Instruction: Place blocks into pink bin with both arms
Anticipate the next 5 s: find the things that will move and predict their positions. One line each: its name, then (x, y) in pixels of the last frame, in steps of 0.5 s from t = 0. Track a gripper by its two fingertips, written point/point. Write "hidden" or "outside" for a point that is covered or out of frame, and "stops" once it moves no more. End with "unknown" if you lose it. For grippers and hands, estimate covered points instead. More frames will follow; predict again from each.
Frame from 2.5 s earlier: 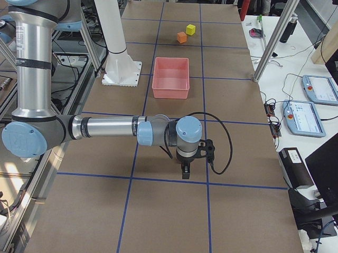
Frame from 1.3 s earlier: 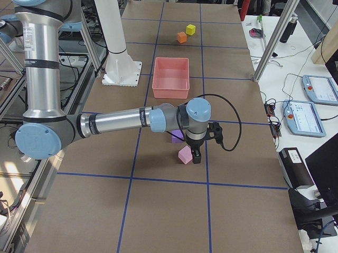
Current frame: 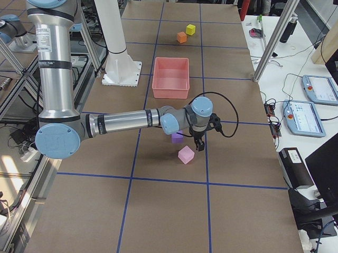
pink block: (186, 155) (186, 155) (186, 155) (186, 155) (186, 155) (187, 152) (192, 135) (198, 119) (199, 103) (197, 89) (194, 76)
robot's left gripper: outside outside outside outside outside outside outside (193, 0)/(192, 4) (187, 8)/(190, 12) (182, 21)/(186, 26) (180, 28)/(183, 33)
robot's right gripper: (192, 134)/(198, 149) (187, 138)/(196, 150) (185, 143)/(195, 154) (183, 146)/(194, 158) (183, 148)/(193, 160) (184, 149)/(191, 157) (193, 137)/(198, 146) (199, 112)/(202, 121) (201, 97)/(203, 106) (199, 82)/(199, 91) (195, 70)/(195, 79)

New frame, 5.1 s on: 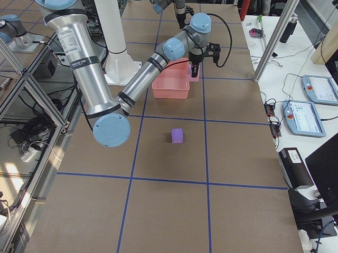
pink block: (193, 73) (189, 66) (184, 64) (178, 63) (174, 62) (173, 64) (175, 67) (178, 70) stops
orange block: hidden hidden hidden hidden hidden hidden hidden hidden hidden (177, 36) (173, 45)
robot's left gripper: (180, 29)/(184, 34) (181, 30)/(184, 35) (180, 31)/(183, 37) (180, 32)/(183, 38) (180, 34)/(183, 38) (180, 34)/(182, 38) (180, 32)/(183, 35) (183, 26)/(185, 28) (183, 23)/(187, 25) (173, 38)/(177, 41) (166, 49)/(170, 52)
robot's right gripper: (194, 68)/(194, 77) (190, 61)/(190, 69) (186, 56)/(185, 64) (179, 56)/(178, 64) (174, 59)/(174, 66) (172, 62)/(172, 68) (173, 58)/(171, 68) (176, 58)/(175, 69) (186, 75)/(187, 86) (190, 96)/(192, 107) (189, 117)/(192, 130)

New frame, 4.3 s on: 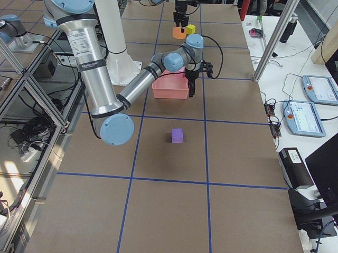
purple block: (177, 135) (177, 135) (177, 135) (177, 135) (177, 135) (177, 135) (177, 135) (177, 135) (180, 128) (190, 105) (196, 83)
orange block: (179, 33) (175, 41) (170, 50) (167, 56) (167, 57) (167, 59) (167, 65) (166, 73) (165, 82) stops
robot's left gripper: (177, 31)/(181, 33) (168, 46)/(172, 49) (165, 51)/(169, 55) (165, 52)/(169, 56) (165, 53)/(169, 57) (165, 54)/(169, 58) (165, 59)/(169, 62) (164, 58)/(169, 63) (166, 56)/(171, 62) (171, 44)/(174, 49) (181, 26)/(181, 32)
robot's right gripper: (189, 86)/(191, 97) (189, 109)/(192, 121) (189, 123)/(192, 135) (184, 121)/(187, 133) (180, 125)/(182, 137) (178, 127)/(180, 140) (177, 128)/(179, 140) (177, 129)/(179, 140) (178, 126)/(180, 134) (188, 108)/(190, 117) (196, 76)/(197, 83)

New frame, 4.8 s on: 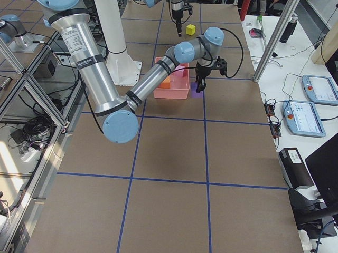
purple block: (197, 90) (194, 72) (188, 65) (180, 62) (178, 64) (175, 66) (172, 68) (172, 71) (173, 73) stops
robot's left gripper: (178, 31)/(179, 37) (187, 21)/(184, 27) (192, 19)/(187, 25) (195, 21)/(191, 26) (196, 20)/(192, 25) (196, 20)/(192, 25) (195, 21)/(191, 26) stops
robot's right gripper: (196, 86)/(197, 94) (195, 65)/(196, 72) (188, 58)/(189, 64) (180, 57)/(181, 63) (176, 60)/(177, 66) (173, 63)/(174, 68) (171, 63)/(173, 68) (171, 63)/(172, 69) stops

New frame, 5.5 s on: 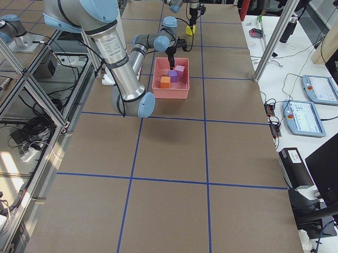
yellow block: (191, 30) (191, 30) (190, 25) (189, 21) (186, 22) (179, 36) (172, 51) (168, 61) (165, 67) (162, 74) (162, 74)
robot's left gripper: (194, 24)/(191, 29) (193, 26)/(189, 31) (191, 27)/(188, 31) (188, 25)/(186, 28) (189, 16)/(188, 19) (182, 29)/(183, 32) (170, 50)/(171, 54) (168, 58)/(169, 62) (168, 53)/(169, 59) (176, 29)/(174, 37) (195, 2)/(192, 10)
robot's right gripper: (170, 61)/(172, 70) (169, 62)/(172, 70) (169, 61)/(171, 70) (173, 59)/(174, 68) (184, 66)/(186, 77) (191, 88)/(196, 99) (190, 108)/(195, 121) (188, 120)/(192, 135) (189, 128)/(191, 144) (194, 137)/(196, 154) (191, 143)/(191, 159)

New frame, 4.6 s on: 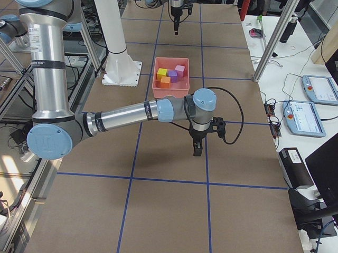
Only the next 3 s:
robot's left gripper: (178, 26)/(176, 34) outside/(193, 7) outside outside outside stops
robot's right gripper: (194, 138)/(196, 155) (190, 143)/(191, 160) (188, 147)/(188, 164) (185, 150)/(186, 168) (183, 152)/(182, 170) (181, 156)/(180, 175) (178, 164)/(177, 184)

